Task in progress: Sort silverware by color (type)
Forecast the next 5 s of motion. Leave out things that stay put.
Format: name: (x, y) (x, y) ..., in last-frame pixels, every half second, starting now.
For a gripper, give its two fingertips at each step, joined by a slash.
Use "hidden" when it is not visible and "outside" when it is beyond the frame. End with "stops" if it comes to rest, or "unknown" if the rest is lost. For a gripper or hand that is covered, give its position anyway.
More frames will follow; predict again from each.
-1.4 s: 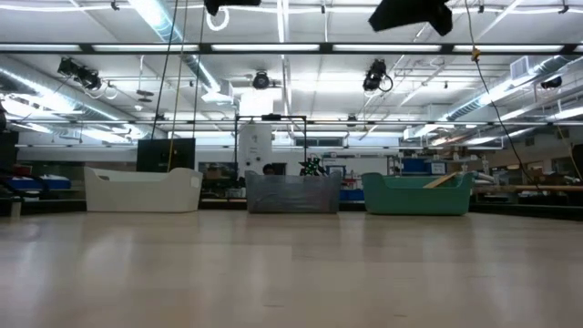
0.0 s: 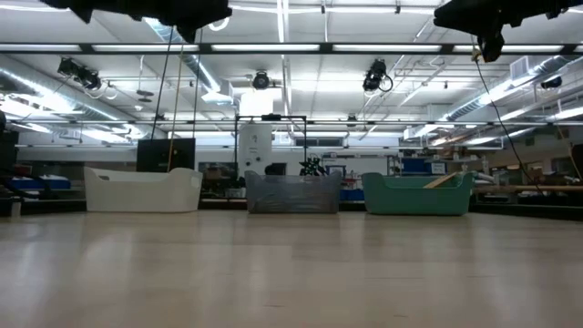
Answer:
robot's left gripper: (231, 11)/(228, 3) (205, 33)/(200, 25) (185, 51)/(179, 43) (175, 81)/(169, 73) (172, 88)/(165, 81) (169, 75)/(161, 67) (171, 70)/(164, 63) (157, 60)/(151, 53) (150, 79)/(145, 75) stops
robot's right gripper: (433, 16)/(432, 23) (451, 18)/(450, 26) (457, 21)/(455, 28) (455, 28)/(453, 35) (454, 23)/(452, 30) (464, 6)/(459, 14) (468, 17)/(463, 26) (472, 11)/(467, 20) (461, 35)/(458, 43) stops

